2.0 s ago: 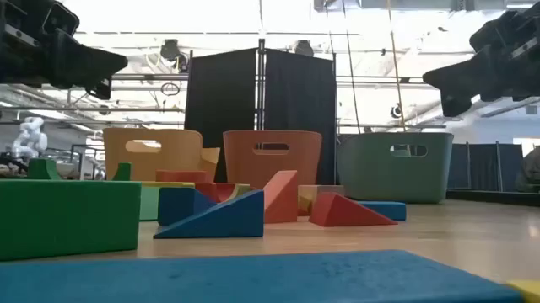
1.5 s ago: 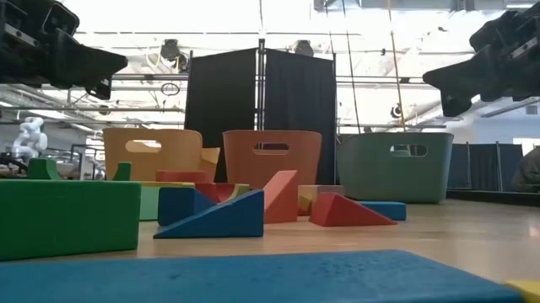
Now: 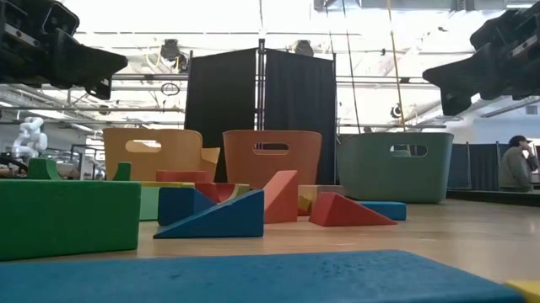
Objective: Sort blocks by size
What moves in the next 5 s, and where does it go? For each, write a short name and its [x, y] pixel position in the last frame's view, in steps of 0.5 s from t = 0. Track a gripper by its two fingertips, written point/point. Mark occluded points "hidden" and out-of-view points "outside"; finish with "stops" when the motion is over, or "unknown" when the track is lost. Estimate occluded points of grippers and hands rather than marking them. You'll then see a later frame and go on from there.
robot's left gripper: [125, 63]/[124, 62] [127, 61]/[126, 60] [139, 71]/[136, 68] [148, 51]/[146, 47] [169, 72]/[168, 69] [168, 75]/[167, 73] [168, 76]/[169, 75] [164, 83]/[164, 81] [153, 96]/[151, 93] [159, 110]/[152, 103] [174, 132]/[167, 127]
robot's right gripper: [426, 74]/[426, 74] [420, 64]/[420, 64] [413, 58]/[412, 63] [400, 61]/[397, 72] [373, 49]/[373, 56] [329, 59]/[331, 61] [304, 61]/[308, 64] [295, 64]/[299, 68] [275, 63]/[279, 70] [283, 69]/[286, 77] [291, 86]/[293, 92]

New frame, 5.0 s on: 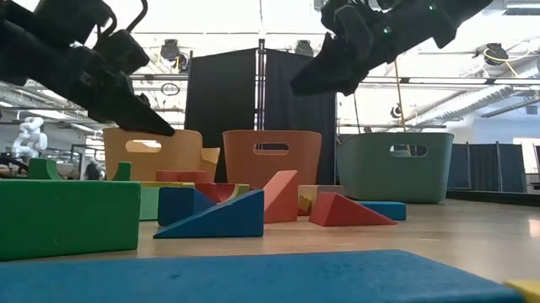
small red block: [181, 179] [181, 179] [182, 180] [183, 180] [190, 148] [198, 116] [198, 96] [173, 124] [154, 146] hidden hidden
robot's left gripper: [174, 132]/[167, 127] [185, 159]/[181, 157] [187, 175]/[183, 175] [182, 180]/[178, 181] [182, 180]/[179, 180] [200, 143]/[199, 142] [190, 79]/[192, 76] [166, 113]/[171, 113] [155, 153]/[160, 154] [155, 160]/[164, 162] [164, 130]/[171, 130]
robot's right gripper: [291, 86]/[293, 92] [293, 90]/[294, 94] [297, 96]/[298, 100] [296, 96]/[298, 100] [296, 95]/[297, 99] [302, 104]/[303, 108] [304, 102]/[305, 107] [296, 90]/[298, 96] stops

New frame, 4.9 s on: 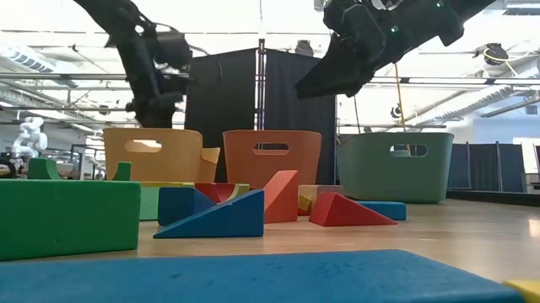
green arch block: hidden hidden hidden hidden hidden hidden hidden hidden [249, 140] [220, 117] [186, 116]
terracotta orange bin: [273, 165] [273, 165] [273, 165] [273, 165] [273, 165] [288, 165] stops
robot's left gripper: [161, 139]/[169, 140] [180, 105]/[180, 101] [214, 86]/[209, 77] [232, 135]/[226, 133] [240, 169]/[234, 171] [245, 189]/[241, 193] [244, 190]/[241, 192] [247, 174]/[246, 173] [236, 133]/[237, 131] [198, 109]/[200, 107] [171, 111]/[174, 111]
robot's right gripper: [296, 89]/[297, 95] [296, 89]/[297, 95] [294, 86]/[296, 92] [308, 71]/[308, 79] [324, 89]/[324, 95] [342, 111]/[341, 115] [342, 110]/[340, 114] [343, 149]/[343, 151] [332, 130]/[336, 139] [330, 128]/[338, 141] [329, 152]/[338, 160]

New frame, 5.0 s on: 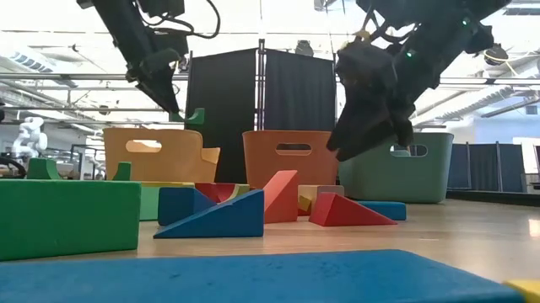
green arch block: [186, 116] [161, 131] [145, 141] hidden hidden hidden hidden hidden hidden hidden hidden
natural wood arch block: [321, 197] [321, 197] [321, 197] [321, 197] [321, 197] [321, 197] [320, 195] [317, 190] [315, 185] [306, 147] [296, 105]
robot's left gripper: [171, 111]/[174, 111] [152, 120]/[157, 121] [133, 144]/[138, 146] [145, 150]/[151, 151] [152, 160]/[159, 161] [158, 151]/[169, 152] [173, 121]/[181, 118] [200, 90]/[203, 81] [211, 78]/[210, 67] [231, 103]/[240, 84] [258, 96]/[270, 72]
robot's right gripper: [329, 152]/[338, 160] [333, 160]/[340, 166] [340, 162]/[345, 170] [339, 161]/[343, 169] [336, 159]/[343, 168] [330, 151]/[343, 165] [333, 189]/[333, 188] [332, 201]/[331, 198] [323, 190]/[323, 189] [312, 154]/[312, 152] [302, 111]/[302, 108]

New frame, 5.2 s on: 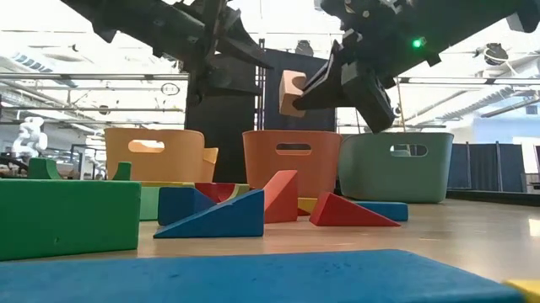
natural wood arch block: [293, 93] [289, 84] [283, 78] [278, 73] [278, 73] [269, 82] [237, 86] [203, 100] [177, 126] [155, 147] hidden
robot's left gripper: [263, 91]/[275, 67] [263, 96]/[280, 56] [269, 88]/[286, 49] [274, 78]/[284, 49] [278, 70]/[283, 54] [275, 79]/[279, 66] [237, 80]/[242, 71] [197, 94]/[204, 90] [179, 116]/[186, 114] [167, 145]/[174, 144] [166, 163]/[173, 163]
robot's right gripper: [298, 103]/[298, 101] [293, 93]/[294, 91] [285, 89]/[286, 86] [280, 81]/[281, 79] [279, 79]/[280, 77] [283, 80]/[291, 70] [295, 100]/[306, 90] [288, 123]/[298, 116] [279, 126]/[288, 121] [274, 123]/[282, 119] [270, 129]/[277, 128]

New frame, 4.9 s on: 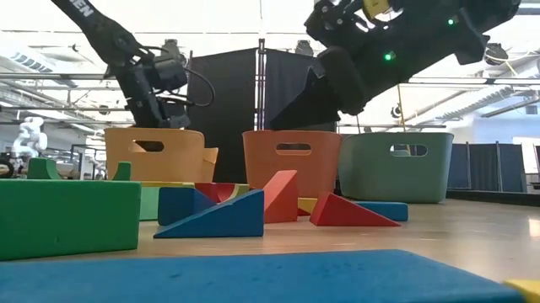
red arch block: [216, 197] [216, 197] [216, 197] [216, 197] [216, 197] [216, 197] [216, 197] [217, 191] [224, 172] [235, 142] [250, 98]
robot's left gripper: [165, 163]/[172, 163] [165, 163]/[175, 163] [160, 164]/[172, 163] [166, 159]/[177, 157] [167, 129]/[175, 126] [175, 113]/[183, 107] [177, 112]/[185, 106] [183, 107]/[189, 100] [187, 95]/[188, 84] [194, 70]/[187, 50] [228, 64]/[214, 32]
robot's right gripper: [271, 128]/[278, 126] [270, 132]/[278, 131] [267, 132]/[265, 137] [234, 146]/[235, 145] [223, 181]/[230, 176] [229, 189]/[232, 186] [230, 200]/[231, 199] [230, 186]/[231, 185] [235, 153]/[235, 149] [236, 114]/[236, 112] [272, 26]/[272, 25]

